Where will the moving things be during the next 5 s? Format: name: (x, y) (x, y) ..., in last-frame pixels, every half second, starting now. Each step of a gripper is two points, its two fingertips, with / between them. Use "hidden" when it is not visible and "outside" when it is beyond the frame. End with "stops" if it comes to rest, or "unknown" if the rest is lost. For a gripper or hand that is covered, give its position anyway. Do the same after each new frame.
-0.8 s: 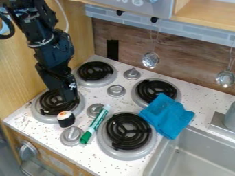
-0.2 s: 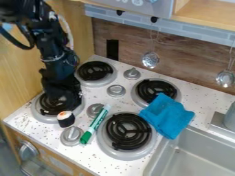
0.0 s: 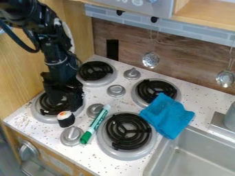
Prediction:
toy sushi roll: (66, 119) (66, 119) (66, 119) (66, 119) (65, 120) (64, 120) (67, 113) (88, 108) (110, 103) (119, 102) (121, 102)
black robot gripper: (73, 111)/(54, 104) (71, 113)/(49, 109) (71, 116)/(47, 113) (72, 119)/(49, 118) (72, 121)/(52, 122) (70, 123)/(54, 124) (73, 115)/(58, 116) (95, 110)/(80, 111) (116, 106)/(101, 106) (126, 104)/(110, 102) (129, 103)/(111, 100)

